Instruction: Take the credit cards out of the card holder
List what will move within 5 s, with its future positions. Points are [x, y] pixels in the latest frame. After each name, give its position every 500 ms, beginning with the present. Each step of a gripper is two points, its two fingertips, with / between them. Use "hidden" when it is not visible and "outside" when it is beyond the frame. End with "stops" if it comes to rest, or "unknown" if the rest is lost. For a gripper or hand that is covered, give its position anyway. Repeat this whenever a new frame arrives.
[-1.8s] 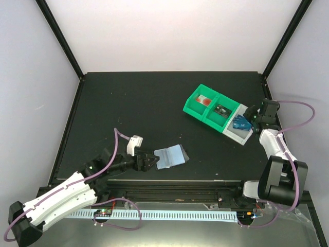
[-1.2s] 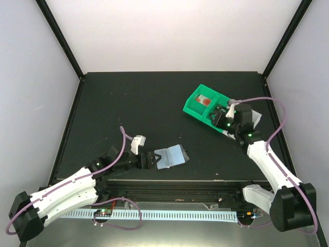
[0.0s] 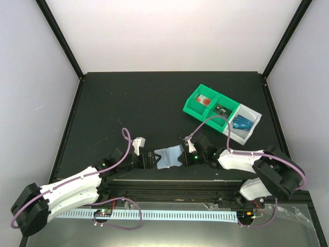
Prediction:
robot's left gripper: [148, 157]/[161, 157] [152, 160]/[164, 159] [151, 159]/[163, 158] [151, 157]/[162, 156] [154, 158]/[164, 156] [152, 159]/[162, 157] [152, 159]/[162, 157] [156, 159]/[163, 157] [163, 158]/[169, 156] [171, 156]/[177, 155] [160, 153]/[168, 152]

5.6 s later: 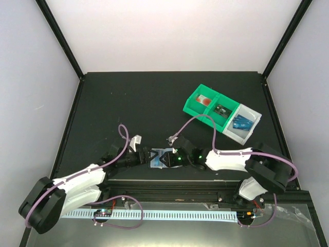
robot's left gripper: [149, 157]/[158, 153] [147, 157]/[156, 153] [149, 159]/[159, 154] [151, 159]/[159, 156] [153, 158]/[157, 157] [154, 157]/[157, 156] [156, 156]/[160, 155] [153, 155]/[158, 153] [150, 156]/[157, 154] [152, 160]/[159, 156] [152, 160]/[159, 156]
robot's right gripper: [160, 159]/[164, 159] [160, 161]/[164, 161] [161, 160]/[164, 160] [161, 160]/[164, 160] [160, 160]/[164, 160] [161, 161]/[165, 160] [166, 158]/[171, 157] [164, 158]/[168, 157] [163, 159]/[167, 158] stops

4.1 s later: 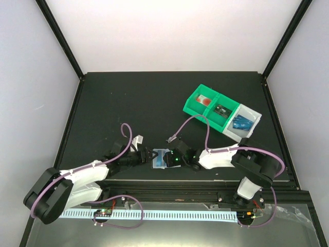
blue credit card: [160, 158] [160, 158] [160, 158] [160, 158] [160, 158] [162, 157] [165, 157] [169, 157] stops
robot's left gripper: [151, 157]/[157, 154] [152, 160]/[159, 157] [151, 159]/[159, 155] [152, 158]/[159, 154] [153, 158]/[161, 154] [157, 158]/[164, 154] [162, 158]/[169, 155] [165, 157]/[172, 154] [166, 155]/[172, 153] [161, 156]/[167, 154] [159, 158]/[165, 157]
robot's right gripper: [164, 158]/[166, 158] [165, 158]/[165, 158] [165, 158]/[165, 158] [165, 158]/[165, 158] [165, 158]/[165, 158] [165, 158]/[165, 158] [166, 158]/[168, 158] [174, 155]/[177, 154] [180, 150]/[185, 149] [176, 153]/[180, 152] [179, 159]/[181, 159]

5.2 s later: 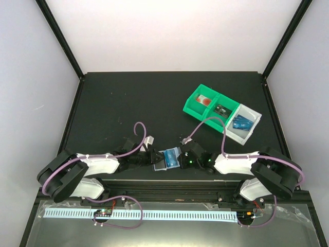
blue credit card: [171, 158] [170, 158] [169, 158] [168, 158] [164, 157] [160, 156] [163, 158] [167, 166] [168, 169] [168, 167] [186, 148]
robot's left gripper: [160, 159]/[164, 157] [162, 158]/[165, 157] [164, 158]/[165, 157] [164, 157]/[164, 157] [160, 157]/[161, 157] [155, 154]/[155, 153] [159, 158]/[159, 158] [162, 164]/[163, 164] [164, 167]/[164, 167] [162, 163]/[164, 168] [150, 148]/[160, 154]
robot's right gripper: [178, 159]/[179, 159] [176, 160]/[177, 160] [176, 160]/[177, 160] [176, 160]/[177, 160] [176, 159]/[177, 159] [179, 161]/[182, 160] [178, 153]/[184, 149] [176, 163]/[180, 157] [171, 165]/[173, 162] [171, 164]/[171, 164] [178, 147]/[178, 147]

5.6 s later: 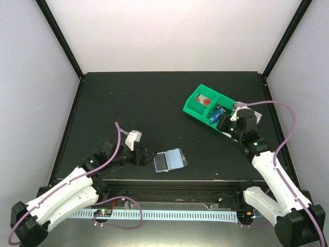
blue credit card: [218, 116] [239, 118] [239, 120] [239, 122] [239, 123] [239, 124] stops
robot's left gripper: [143, 149]/[156, 153] [144, 150]/[158, 154] [145, 151]/[158, 155] [145, 151]/[158, 155] [145, 151]/[158, 155] [145, 151]/[158, 154] [142, 151]/[156, 152] [148, 156]/[158, 156] [155, 158]/[158, 158] [158, 162]/[158, 162] [158, 163]/[158, 163]
robot's right gripper: [220, 116]/[220, 116] [243, 115]/[243, 116] [242, 118]/[242, 118] [239, 117]/[240, 117] [238, 119]/[240, 120] [240, 116]/[246, 119] [240, 112]/[246, 116] [214, 114]/[220, 115] [183, 142]/[189, 142] [166, 156]/[171, 156] [164, 158]/[168, 158]

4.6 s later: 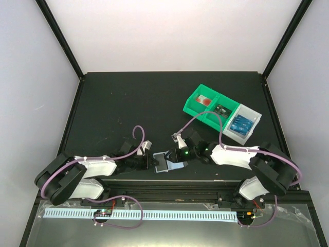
black credit card: [161, 162] [161, 162] [161, 162] [162, 162] [162, 161] [163, 161] [163, 161] [165, 161] [167, 160] stops

